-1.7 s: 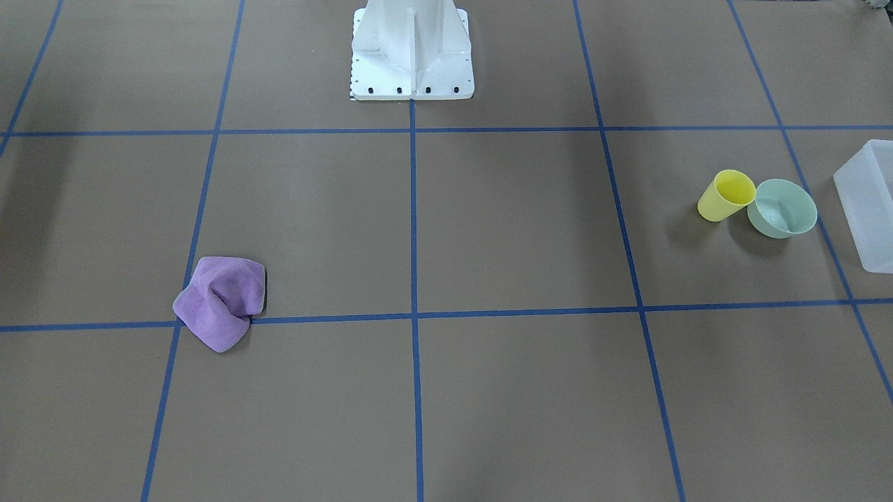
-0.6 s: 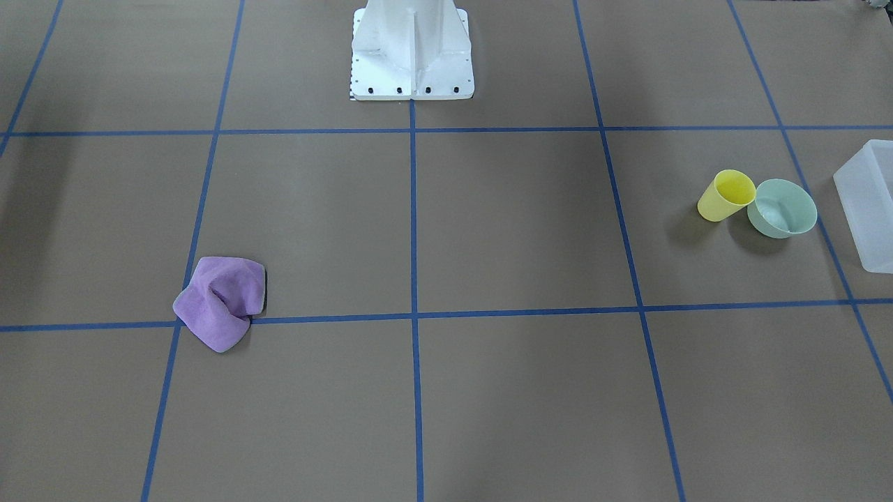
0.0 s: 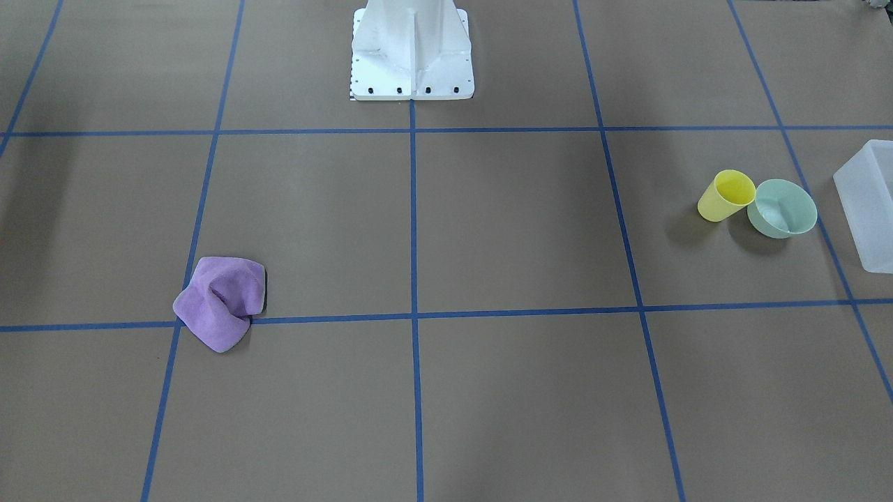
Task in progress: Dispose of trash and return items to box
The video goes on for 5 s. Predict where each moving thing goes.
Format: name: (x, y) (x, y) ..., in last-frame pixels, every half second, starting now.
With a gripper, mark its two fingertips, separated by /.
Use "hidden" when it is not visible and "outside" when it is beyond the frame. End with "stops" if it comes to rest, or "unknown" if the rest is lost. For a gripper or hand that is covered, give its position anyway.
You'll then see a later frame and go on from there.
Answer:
yellow cup: (726, 195) (726, 195) (726, 195) (726, 195) (726, 196) (726, 197) (724, 194) (732, 183) (777, 173) hidden hidden
robot's left gripper: outside outside (862, 188)/(810, 165) (829, 205)/(780, 190) (796, 212)/(749, 200) (768, 212)/(736, 202) (749, 200)/(748, 200) (744, 184)/(743, 183) (815, 177)/(813, 176) outside outside

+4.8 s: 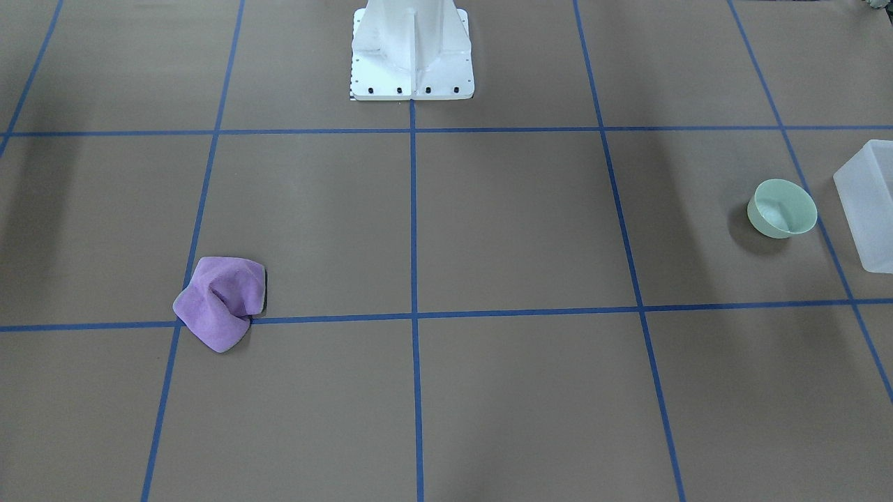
robot's left gripper: outside outside outside outside outside outside outside (873, 240)/(823, 220) (834, 241)/(791, 221) (813, 231)/(774, 211) (782, 222)/(775, 218)

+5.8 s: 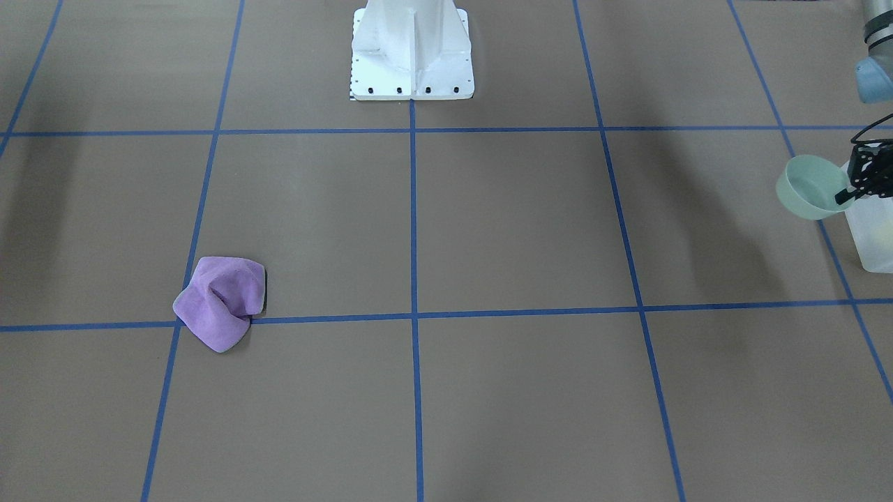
robot's left gripper: (837, 205)/(835, 204) outside outside outside outside outside outside outside outside outside outside

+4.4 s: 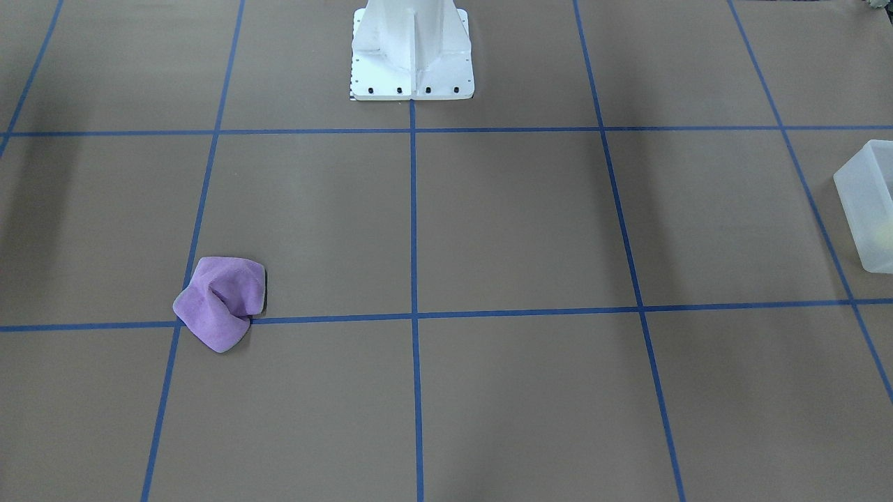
purple cloth: (220, 300) (220, 300) (220, 300) (220, 300) (220, 301) (220, 301) (201, 310) (180, 319) (160, 328) hidden hidden
robot's right gripper: outside outside outside (173, 229)/(115, 222) (220, 255)/(168, 245) (214, 273)/(185, 266) (214, 278)/(191, 273) (187, 284)/(186, 284) (92, 299)/(91, 298) outside outside

